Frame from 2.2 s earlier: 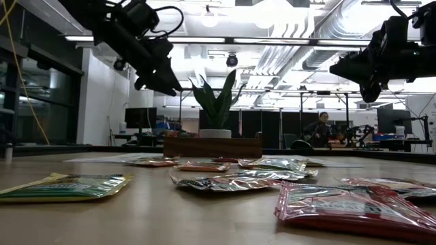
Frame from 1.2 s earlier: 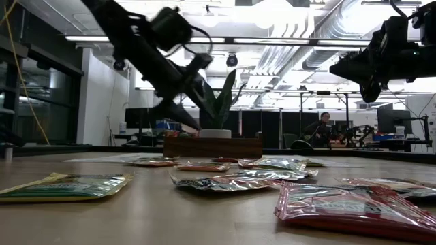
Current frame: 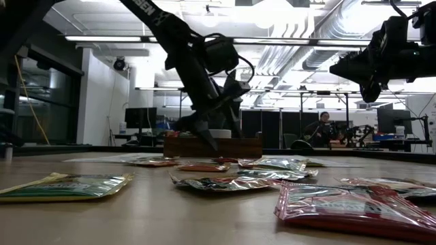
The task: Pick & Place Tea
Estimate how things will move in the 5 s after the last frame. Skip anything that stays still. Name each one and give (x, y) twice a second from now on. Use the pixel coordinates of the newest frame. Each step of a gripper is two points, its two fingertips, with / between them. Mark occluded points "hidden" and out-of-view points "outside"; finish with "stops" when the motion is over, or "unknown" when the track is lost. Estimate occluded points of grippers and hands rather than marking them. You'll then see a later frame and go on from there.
robot's left gripper: (217, 151)/(240, 139) (215, 160)/(238, 150) (219, 160)/(238, 150) (221, 159)/(239, 150) (227, 151)/(245, 142) (226, 153)/(243, 145) (224, 153)/(241, 147) (233, 142)/(254, 133) (234, 146)/(254, 141) (232, 153)/(254, 150) (229, 165)/(251, 164)

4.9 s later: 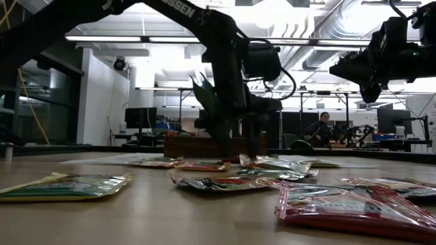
red tea packet: (232, 160) (233, 160) (235, 158) (237, 157) (235, 154) (230, 145) (224, 119) (206, 98) (184, 97) (187, 119) (188, 133)
robot's left gripper: (229, 160)/(251, 158) (227, 166)/(248, 166) (232, 167)/(240, 167) (237, 167)/(237, 167) (237, 157)/(238, 157) (237, 147)/(237, 147) (229, 115)/(229, 115) (209, 90)/(209, 90) (180, 102)/(180, 102) (192, 120)/(192, 120) (190, 129)/(190, 129)

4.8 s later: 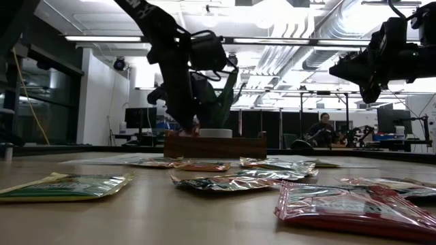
robot's left gripper: (189, 128)/(189, 128) (188, 131)/(191, 132) (185, 129)/(195, 133) (188, 121)/(199, 126) (195, 105)/(207, 106) (194, 92)/(209, 78) (179, 76)/(198, 52) (206, 58)/(232, 13) (210, 62)/(235, 20) (212, 64)/(238, 23) (212, 64)/(238, 24)
robot's right gripper: (330, 71)/(329, 72) (330, 71)/(329, 72) (330, 71)/(329, 72) (330, 71)/(329, 72) (330, 71)/(330, 72) (330, 71)/(329, 72) (330, 71)/(330, 72) (330, 71)/(330, 72) (330, 71)/(329, 72) (329, 70)/(329, 70) (342, 39)/(341, 40)

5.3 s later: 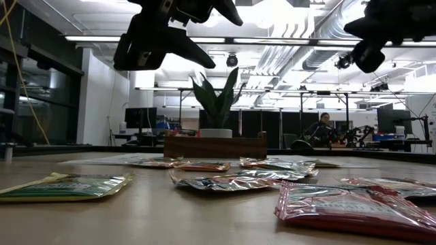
red cinnamon tea packet: (353, 210) (353, 210) (353, 210) (353, 210) (353, 210) (353, 210) (351, 209) (345, 207) (336, 205) (326, 204) (313, 201)
robot's left gripper: (213, 64)/(238, 24) (205, 72)/(229, 34) (199, 77)/(222, 41) (195, 71)/(215, 31) (198, 71)/(217, 30) (198, 71)/(216, 31) (198, 72)/(216, 33) (219, 88)/(244, 45) (222, 155)/(260, 115) (244, 154)/(281, 117) (237, 156)/(276, 119)
robot's right gripper: (345, 27)/(344, 28) (332, 37)/(331, 39) (352, 2)/(351, 4) (349, 54)/(348, 57) (389, 118)/(387, 120) (391, 144)/(389, 145) (399, 192)/(396, 192) outside outside outside (337, 228)/(336, 227)

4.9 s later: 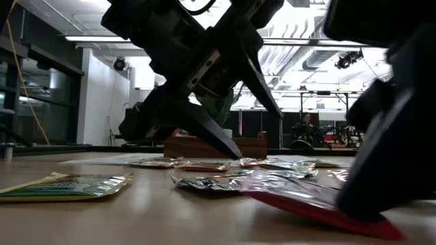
red cinnamon tea packet: (319, 203) (290, 196) (260, 189) (261, 190) (264, 192) (268, 194) (268, 196) (279, 193) (277, 120) (253, 52) (218, 81)
dark foil tea packet: (226, 183) (232, 183) (238, 183) (258, 182) hidden hidden hidden (270, 182) stops
robot's left gripper: (238, 156)/(276, 118) (210, 176)/(247, 148) (224, 196)/(265, 163) (240, 188)/(278, 156) (248, 178)/(281, 148) (253, 171)/(266, 158) (254, 168)/(254, 168) (257, 169)/(257, 169) (271, 84)/(271, 84) (245, 32)/(245, 32) (215, 64)/(215, 64)
robot's right gripper: (349, 231)/(347, 231) (327, 224)/(326, 223) (289, 207)/(289, 207) (295, 212)/(295, 212) (312, 220)/(311, 219) (310, 217)/(309, 217) (314, 220)/(313, 220) (299, 53)/(298, 56) outside outside/(354, 1) (364, 25)/(364, 27)

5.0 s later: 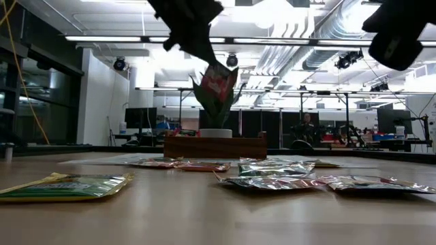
red cinnamon tea packet: (218, 81) (206, 101) (194, 119) (185, 135) stops
robot's left gripper: (215, 64)/(215, 64) (202, 87)/(202, 87) (189, 109)/(189, 109) (184, 120)/(184, 120) (184, 122)/(184, 122) (183, 123)/(190, 119) (183, 114)/(191, 109) (183, 112)/(190, 108) (189, 108)/(189, 108) (183, 111)/(183, 111) (178, 127)/(178, 127)
robot's right gripper: (364, 25)/(364, 27) (321, 48)/(321, 49) (311, 52)/(311, 53) (308, 54)/(309, 55) (310, 52)/(310, 53) (312, 50)/(312, 51) (315, 48)/(315, 49) (316, 47)/(316, 48) (313, 49)/(313, 50) stops

